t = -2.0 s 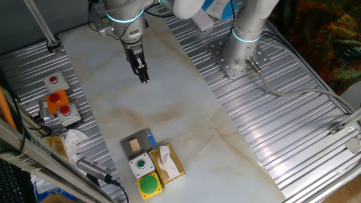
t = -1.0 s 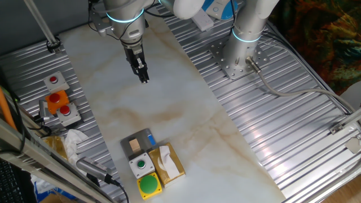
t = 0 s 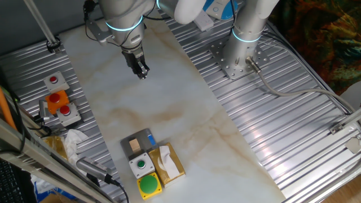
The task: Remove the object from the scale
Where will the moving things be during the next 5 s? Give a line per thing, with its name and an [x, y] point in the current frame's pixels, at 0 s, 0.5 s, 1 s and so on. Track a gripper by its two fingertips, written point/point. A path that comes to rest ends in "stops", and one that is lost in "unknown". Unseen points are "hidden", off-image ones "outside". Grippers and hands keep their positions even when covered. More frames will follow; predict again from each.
gripper: [143, 79]/[136, 71] [140, 80]/[140, 80] [150, 101]/[150, 101] [152, 108]/[152, 108] stops

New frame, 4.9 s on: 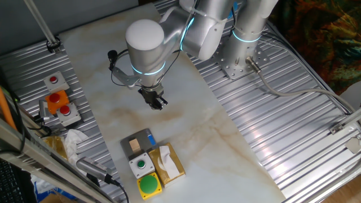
gripper: [154, 108]/[154, 108] [153, 110]/[153, 110] [152, 115]/[152, 115] [147, 131]/[147, 131] [144, 135]/[144, 135] [141, 139]/[141, 139] [139, 139]/[139, 139] [140, 138]/[140, 138] [142, 140]/[139, 137] [145, 148]/[135, 134] [144, 151]/[131, 132]

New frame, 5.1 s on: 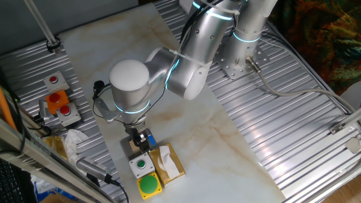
small wooden block: [135, 145] [135, 145] [135, 145] [135, 145] [135, 143] [136, 136] [138, 123] [138, 115] [138, 113] [141, 109] [142, 109]
gripper: [144, 151]/[131, 132] [142, 151]/[132, 136] [142, 149]/[134, 137] [140, 148]/[135, 140] [140, 147]/[136, 142] [140, 140]/[136, 134] [142, 124]/[138, 119] [140, 117]/[136, 113] [141, 115]/[137, 111] [145, 110]/[140, 106] [145, 110]/[140, 106]

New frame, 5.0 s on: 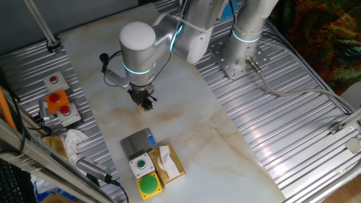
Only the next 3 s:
gripper: [145, 109]/[140, 106] [146, 111]/[139, 107] [148, 113]/[137, 106] [150, 118]/[139, 110] [161, 104]/[154, 99] [164, 99]/[160, 96] [163, 98]/[161, 97]

